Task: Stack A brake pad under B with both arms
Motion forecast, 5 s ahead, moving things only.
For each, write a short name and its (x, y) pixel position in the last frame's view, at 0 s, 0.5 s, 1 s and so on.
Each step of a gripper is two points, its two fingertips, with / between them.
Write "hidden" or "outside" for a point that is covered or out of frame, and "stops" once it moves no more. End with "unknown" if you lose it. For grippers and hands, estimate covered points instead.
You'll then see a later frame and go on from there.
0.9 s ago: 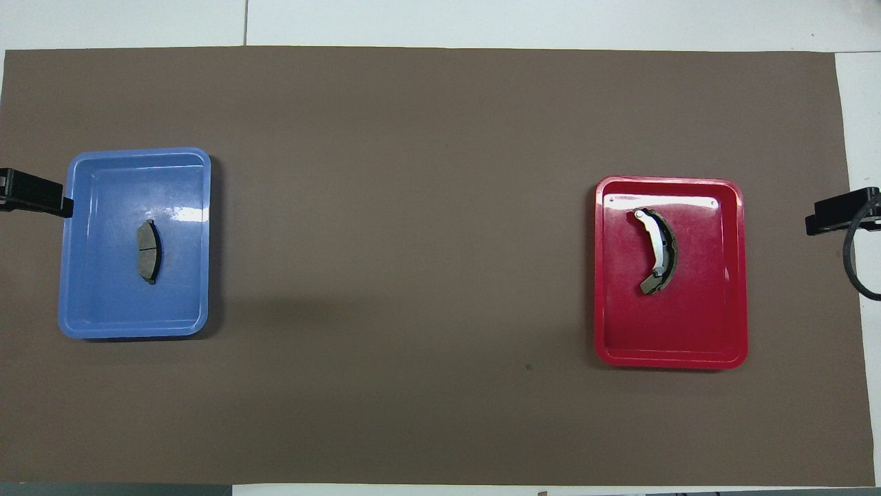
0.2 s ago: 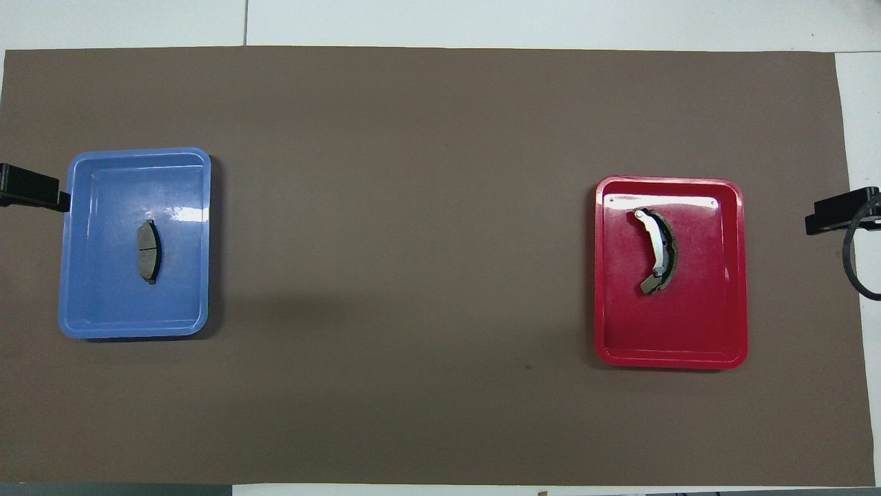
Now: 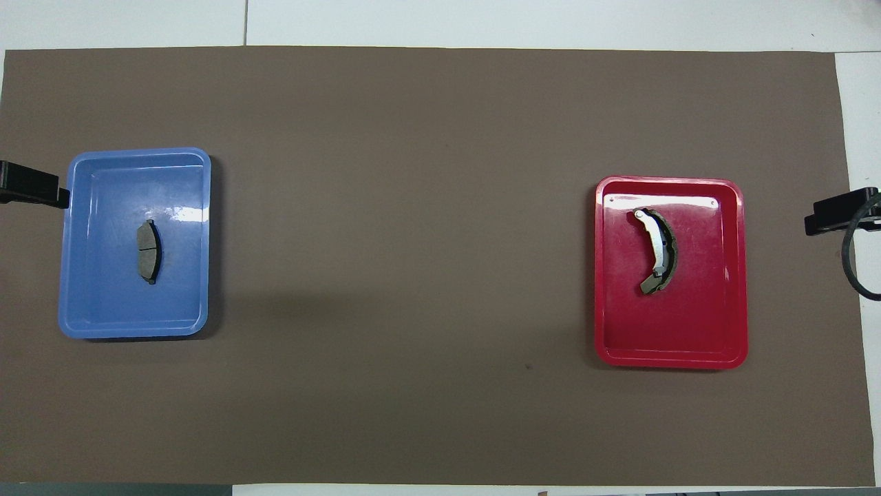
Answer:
small grey brake pad: (149, 251) (149, 251) (149, 251) (149, 251) (149, 251) (149, 252) (149, 251) (140, 248) (181, 232) (312, 228) (380, 234)
curved brake shoe with silver lever: (658, 251) (658, 251) (658, 251) (658, 251) (662, 249) (692, 234) (720, 224) stops
robot's left gripper: (53, 195)/outside (88, 193)/(20, 196) (136, 206)/(81, 209) (156, 227)/(107, 231) (160, 237)/(119, 241) (159, 241)/(122, 244) (154, 241)/(129, 243) (149, 240)/(130, 242) (157, 214)/(136, 215) (325, 214)/(305, 216) (389, 219)/(370, 221)
robot's right gripper: outside/(814, 225) (810, 228)/(744, 227) (705, 246)/(655, 247) (693, 251)/(648, 252) (680, 251)/(653, 252) (690, 243)/(667, 243) (758, 226)/(729, 228) (749, 225)/(720, 227) stops

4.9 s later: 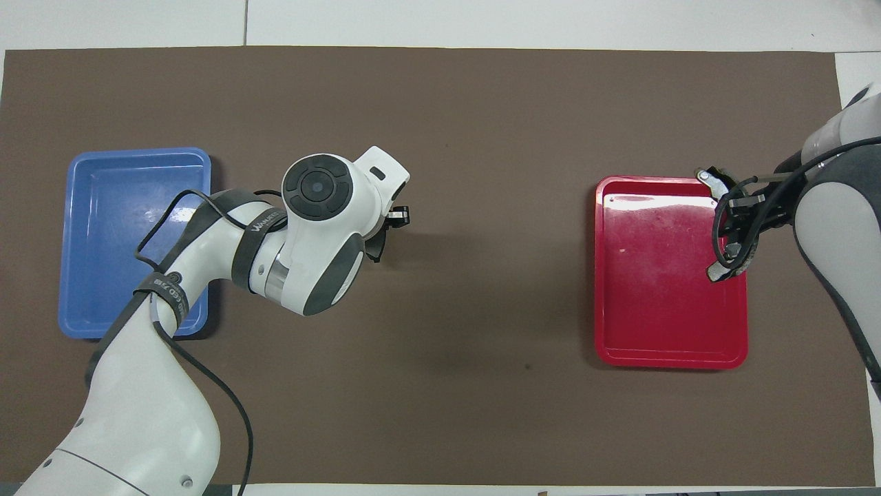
small grey brake pad: (376, 233) (398, 238) (398, 238) (398, 238) hidden hidden hidden hidden hidden (398, 238) (398, 238)
curved brake shoe with silver lever: (727, 225) (725, 224) (706, 217) (524, 227) hidden hidden hidden hidden hidden (399, 242) (399, 242)
robot's left gripper: (382, 218)/(363, 220) (403, 224)/(382, 226) (386, 198)/(337, 205) (247, 184)/(190, 188) (126, 203)/(62, 205) (77, 211)/(6, 214) (61, 217)/outside (75, 219)/(5, 220) (74, 218)/(4, 222) (65, 218)/outside (65, 218)/outside
robot's right gripper: (750, 227)/(721, 229) (749, 228)/(721, 229) (731, 218)/(703, 220) (522, 217)/(496, 217) (438, 239)/(416, 241) (420, 244)/(398, 245) (416, 246)/(394, 247) (418, 241)/(397, 242) (425, 240)/(387, 242) (574, 198)/(513, 192) (864, 234)/(786, 225)

